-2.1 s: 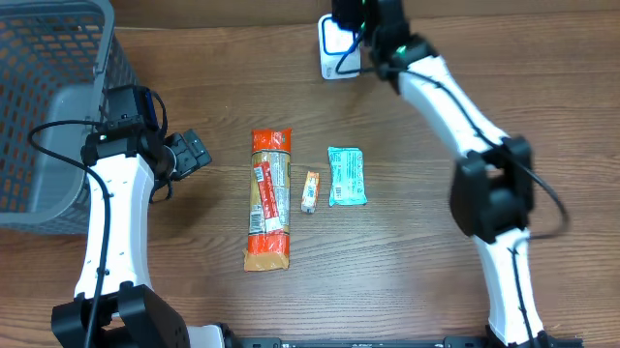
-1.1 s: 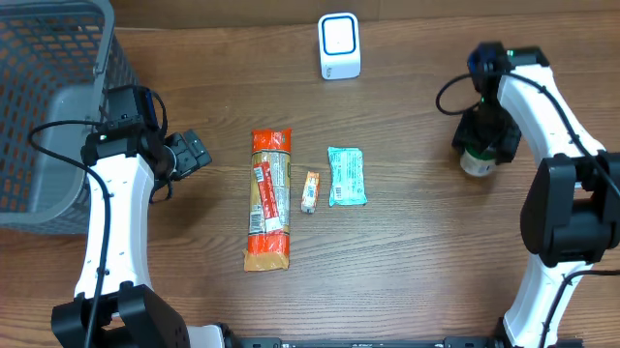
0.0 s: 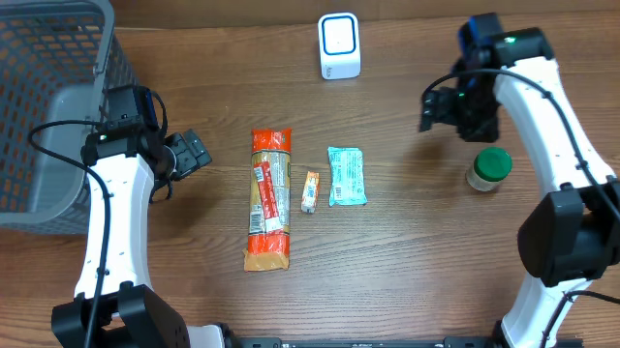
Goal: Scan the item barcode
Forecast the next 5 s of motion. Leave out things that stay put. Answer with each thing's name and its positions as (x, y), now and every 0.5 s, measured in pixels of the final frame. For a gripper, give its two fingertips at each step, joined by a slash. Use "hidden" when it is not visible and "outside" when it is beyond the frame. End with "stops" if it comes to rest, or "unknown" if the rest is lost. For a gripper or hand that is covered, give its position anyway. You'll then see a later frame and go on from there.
teal packet: (347, 176) (347, 176) (349, 178) (366, 181) (374, 183) (378, 186) stops
robot's right gripper: (419, 130)/(461, 138) (358, 165)/(390, 164) (355, 182)/(370, 181) (379, 186)/(394, 186) (380, 188)/(398, 188) (383, 184)/(404, 184) (379, 179)/(401, 178) (376, 190)/(407, 188) (380, 191)/(398, 191) (378, 189)/(399, 188) (379, 186)/(406, 185)

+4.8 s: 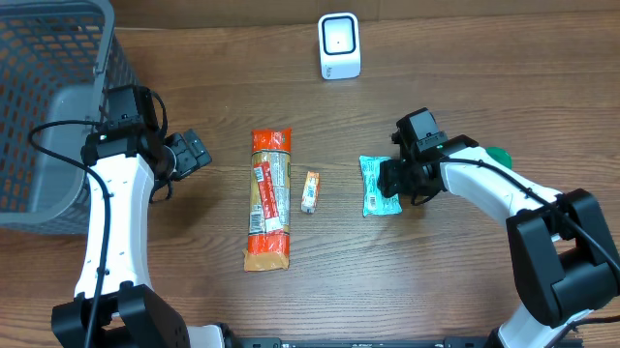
teal packet: (380, 186) (380, 186) (380, 186) (380, 186) (381, 187) (386, 189) (390, 173) (395, 134) (389, 85) (365, 34) (350, 13)
robot's right gripper: (380, 186)/(405, 185) (380, 187)/(405, 187) (379, 189)/(404, 189) (377, 185)/(397, 184) (382, 186)/(391, 185) (390, 188)/(391, 188) (396, 171)/(397, 171) (400, 155)/(401, 154) (406, 68)/(407, 68) (385, 14)/(386, 14) outside

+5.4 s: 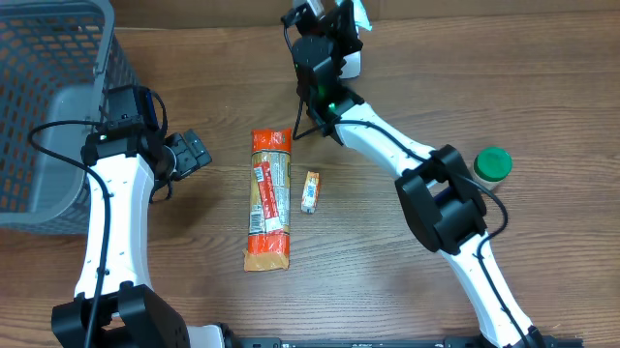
teal packet: (356, 12) (328, 16) (327, 25) (345, 20) (368, 21) (399, 34) (409, 85) (419, 136) (429, 188) stops
robot's right gripper: (350, 7)/(351, 6) (334, 25)/(335, 25) (333, 29)/(333, 28) (336, 28)/(337, 28) (360, 5)/(360, 5) (409, 67)/(409, 67) (449, 161)/(451, 161) (422, 173)/(459, 170) (409, 173)/(439, 173) (413, 158)/(444, 158) (397, 174)/(407, 173)

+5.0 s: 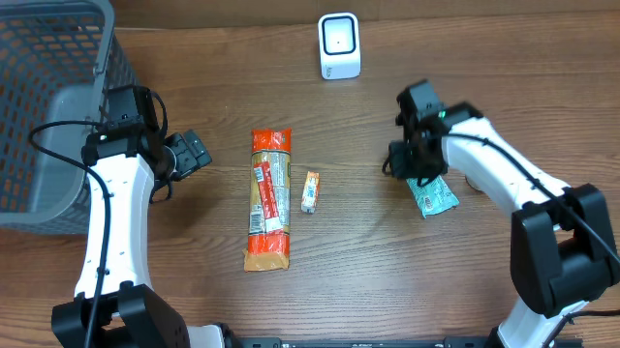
green-lidded jar: (489, 168) (489, 168) hidden hidden (506, 163) stops
teal packet: (429, 189) (450, 188) (475, 188) stops
robot's right gripper: (397, 174)/(407, 173) (419, 192)/(430, 191) (444, 193)/(459, 193) (387, 194)/(401, 194) (316, 201)/(344, 197) (301, 199)/(344, 192) (319, 187)/(344, 187) (309, 194)/(331, 193) (303, 197)/(325, 194) (310, 201)/(311, 201) (332, 202)/(332, 202)

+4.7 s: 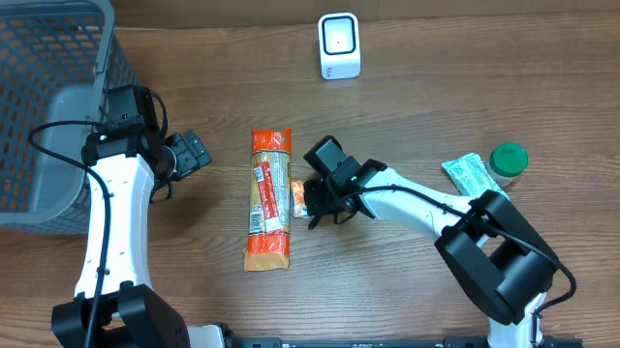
small orange pack: (303, 199) (325, 203) (346, 207) (348, 204) (349, 203) (349, 203) (348, 195) (344, 180) hidden hidden hidden
robot's right gripper: (312, 203)/(313, 203) (355, 207)/(355, 207) (349, 208)/(370, 200) (353, 202)/(368, 199) (353, 202)/(368, 201) (358, 202)/(359, 202) (360, 202)/(360, 202) (353, 160)/(353, 160) (363, 71)/(363, 71) (358, 31)/(358, 31) (345, 23)/(345, 23)

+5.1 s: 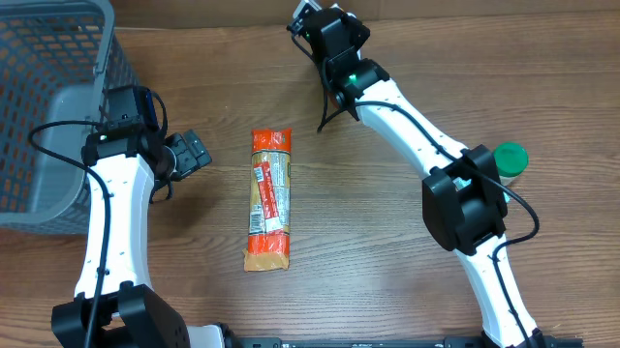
small orange pack: hidden (327, 23) hidden (415, 109) (427, 179) (431, 180) (419, 183) stops
robot's right gripper: (342, 22)/(342, 21) (336, 36)/(336, 36) (349, 48)/(349, 48) (418, 97)/(418, 97) (433, 172)/(433, 172) (423, 172)/(449, 168) (353, 173)/(393, 170) (305, 193)/(346, 194) (312, 210)/(312, 210) (288, 215)/(300, 214) (279, 214)/(295, 212)

